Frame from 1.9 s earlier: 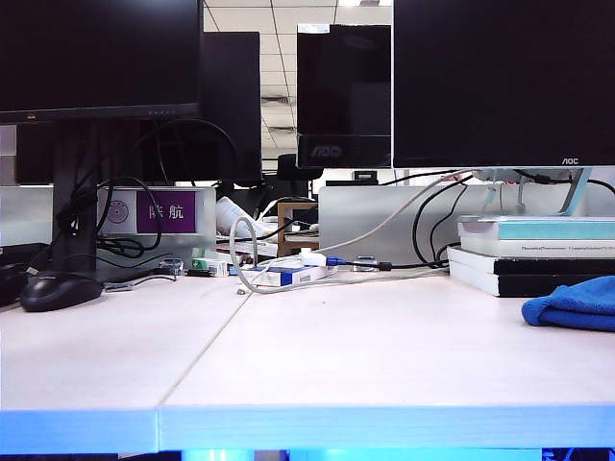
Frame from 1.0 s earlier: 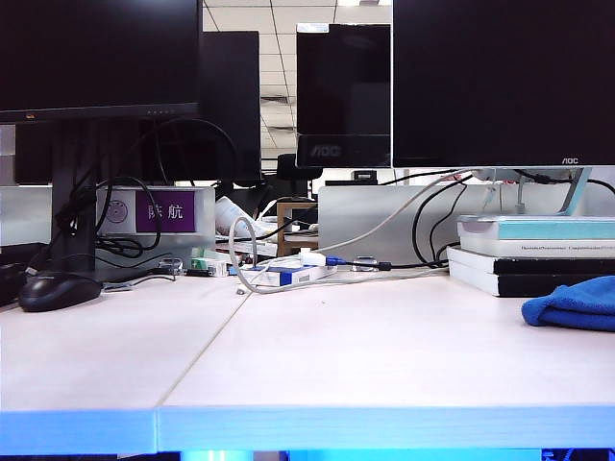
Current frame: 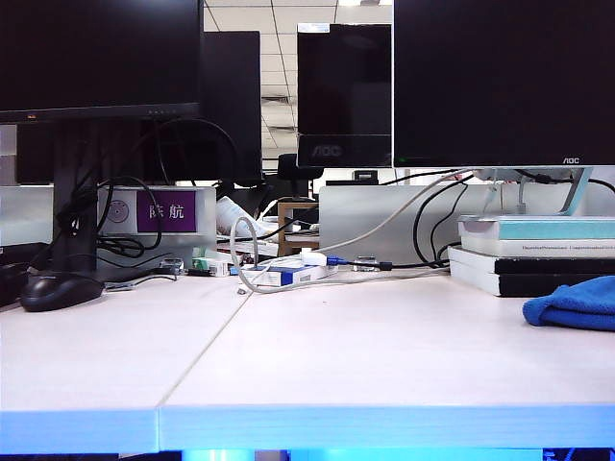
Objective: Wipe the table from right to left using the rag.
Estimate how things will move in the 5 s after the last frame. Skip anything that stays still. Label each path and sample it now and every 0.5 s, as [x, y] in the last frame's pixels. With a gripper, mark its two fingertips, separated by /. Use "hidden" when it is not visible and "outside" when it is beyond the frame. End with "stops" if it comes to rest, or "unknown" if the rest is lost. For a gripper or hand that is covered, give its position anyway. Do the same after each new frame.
blue rag: [582, 304] [582, 304] [582, 304] [582, 304] [584, 305] [589, 305] [591, 309] [539, 319] [355, 327] [212, 334] [103, 335]
robot's right gripper: outside outside outside outside [610, 307]/outside outside outside [546, 334]/[550, 334] [379, 335]/[382, 335] [204, 343]/[208, 343] [80, 347]/[84, 347]

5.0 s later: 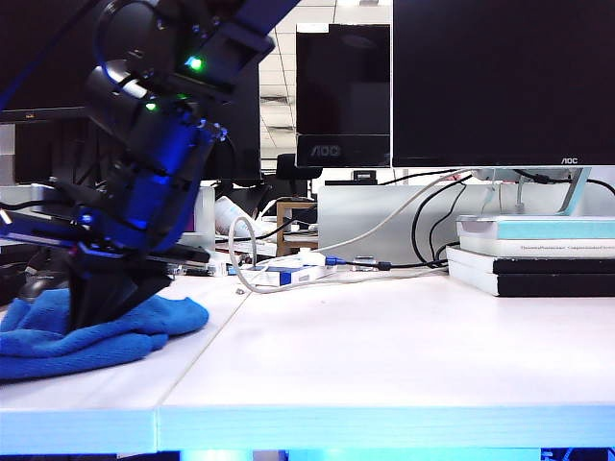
blue rag: [91, 335] [70, 332] [28, 326] [27, 326] [32, 321] [24, 299] stops
robot's right gripper: [74, 345]/[78, 345] [46, 347]/[50, 347] outside outside outside outside outside outside outside outside outside

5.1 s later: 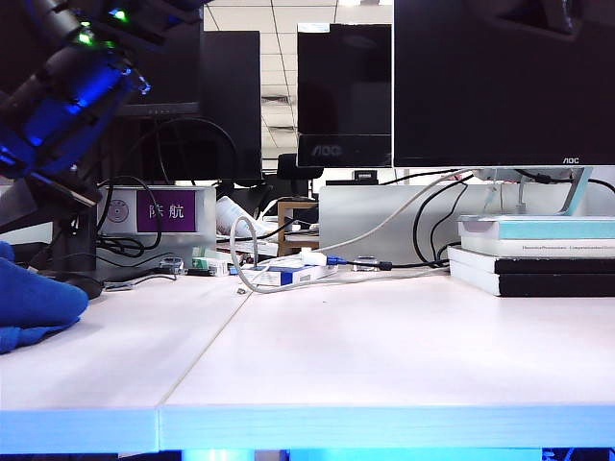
robot's right gripper: outside outside outside outside outside outside outside [25, 12]/[47, 29] outside outside outside

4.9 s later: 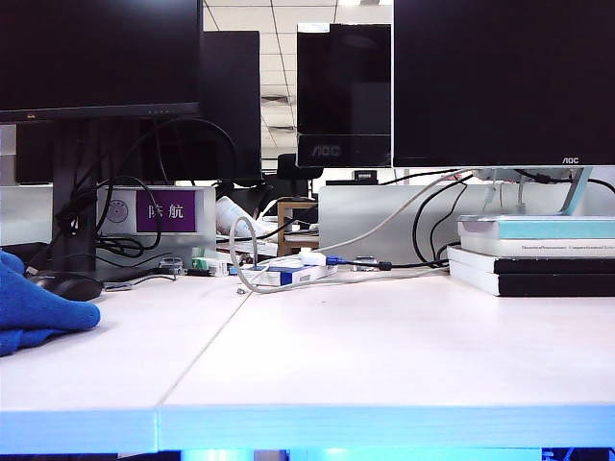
robot's right gripper: outside outside outside outside outside outside [563, 160]/[564, 160] [589, 154]/[590, 154] outside outside outside

